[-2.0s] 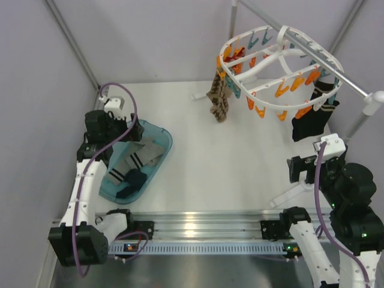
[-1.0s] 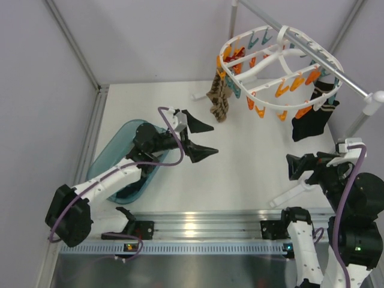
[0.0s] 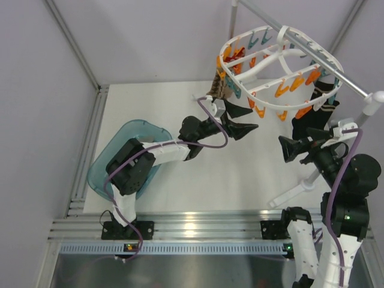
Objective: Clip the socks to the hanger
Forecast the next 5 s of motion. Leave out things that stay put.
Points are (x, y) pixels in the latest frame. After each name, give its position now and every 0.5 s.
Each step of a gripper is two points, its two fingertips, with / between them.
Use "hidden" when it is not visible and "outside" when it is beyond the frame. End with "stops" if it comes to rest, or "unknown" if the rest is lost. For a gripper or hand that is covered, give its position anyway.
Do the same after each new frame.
orange clip: (260, 112) (261, 112) (261, 112) (261, 111) (261, 111) (255, 111) (251, 110) (246, 107) (239, 103) (241, 104) (252, 106)
robot's left gripper: (253, 111)/(258, 125) (260, 112)/(265, 125) (263, 116)/(269, 129) (261, 113)/(268, 126) (262, 110)/(269, 122) (262, 112)/(268, 124) (261, 114)/(267, 125) (253, 109)/(260, 120) (241, 102)/(247, 112) (245, 108)/(247, 113) (243, 109)/(244, 109)
robot's right gripper: (281, 135)/(308, 127) (277, 133)/(301, 124) (277, 133)/(301, 123) (274, 135)/(296, 124) (271, 137)/(291, 125) (272, 134)/(291, 123) (272, 134)/(291, 123) (272, 135)/(290, 123) (272, 134)/(291, 123) (274, 131)/(292, 122) (279, 122)/(298, 115)

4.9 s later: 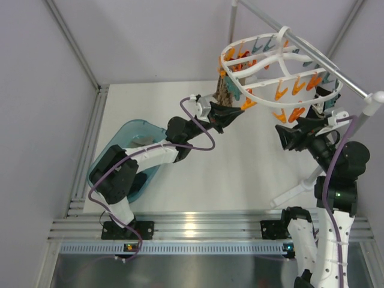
orange clip: (248, 104) (270, 110) (277, 112) (277, 112) (278, 113) (278, 113) (278, 112) (274, 112) (272, 113) stops
robot's left gripper: (243, 109)/(243, 109) (245, 112)/(247, 115) (249, 116)/(250, 120) (249, 117)/(250, 123) (249, 118)/(250, 123) (251, 120)/(253, 127) (254, 120)/(256, 127) (259, 118)/(261, 128) (265, 109)/(269, 119) (268, 114)/(272, 124) (272, 116)/(273, 118)
robot's right gripper: (278, 124)/(297, 117) (278, 123)/(296, 115) (278, 120)/(295, 113) (284, 111)/(296, 108) (284, 109)/(295, 106) (281, 110)/(291, 108) (280, 107)/(284, 106) (280, 105)/(280, 105) (276, 108)/(276, 108) stops

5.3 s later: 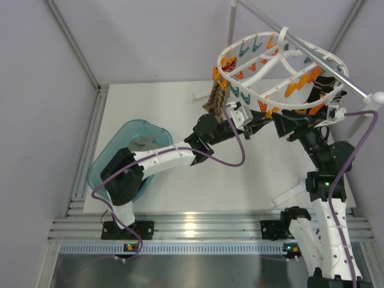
robot's left gripper: (272, 115)/(273, 118) (272, 115)/(273, 118) (272, 116)/(273, 119) (272, 116)/(273, 119) (272, 115)/(274, 121) (252, 123)/(258, 138) (171, 115)/(181, 121) (132, 144)/(140, 146) (119, 156)/(128, 158) (114, 170)/(123, 172) (121, 169)/(121, 169)
robot's right gripper: (272, 112)/(282, 110) (265, 122)/(277, 116) (270, 108)/(280, 105) (267, 110)/(278, 106) (270, 109)/(275, 107) stops

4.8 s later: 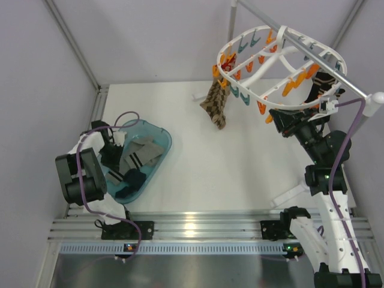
grey sock with black stripes: (128, 161) (128, 161) (128, 160) (126, 148) (119, 143) (121, 151) (127, 156) stops
robot's left gripper: (118, 170)/(118, 170) (115, 162)/(122, 164) (117, 170)/(122, 171) (118, 153)/(118, 153) (113, 138)/(113, 138) (121, 144)/(121, 144) (134, 139)/(137, 131) (132, 128)/(139, 141) (144, 150)/(143, 168) (145, 151)/(143, 166) (143, 156)/(143, 156)

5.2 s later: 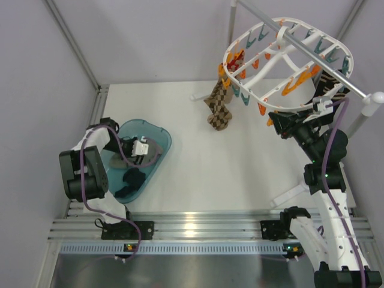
grey sock with black stripes: (129, 158) (135, 145) (166, 134) (211, 137) (244, 149) (249, 142) (250, 140) stops
white round clip hanger: (287, 65) (286, 65) (284, 66) (281, 66) (277, 65) stops
robot's left gripper: (143, 155)/(143, 155) (138, 135)/(138, 135) (165, 108)/(165, 108) (222, 129)/(222, 129) (246, 136)/(246, 136) (252, 130)/(252, 130) (254, 128)/(254, 128) stops

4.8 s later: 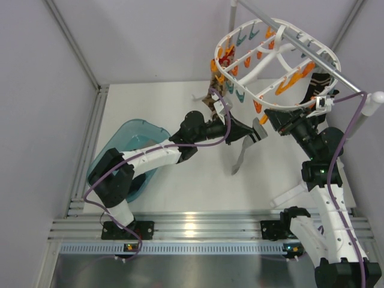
grey sock with black stripes: (249, 142) (252, 138) (254, 138) (254, 137) (255, 137) (256, 137) (256, 136) (254, 137) (256, 138) (260, 139) (256, 137)
white round clip hanger: (277, 65) (277, 65) (277, 64) (278, 64) (279, 65) (280, 65) (280, 65) (279, 64) (281, 69) (285, 70) (287, 70)
robot's left gripper: (253, 130)/(253, 130) (256, 128)/(256, 128) (257, 127)/(257, 127) (260, 123)/(260, 123) (253, 118)/(258, 128) (249, 101)/(257, 118) (253, 96)/(259, 111) (255, 103)/(257, 107) (256, 107)/(259, 111) (255, 106)/(260, 109) (251, 108)/(256, 110)
robot's right gripper: (266, 109)/(269, 109) (266, 110)/(269, 110) (266, 110)/(269, 110) (263, 112)/(268, 112) (266, 114)/(274, 114) (271, 113)/(282, 113) (275, 110)/(286, 110) (275, 110)/(286, 111) (278, 111)/(289, 111) (283, 115)/(288, 114) (280, 117)/(283, 117)

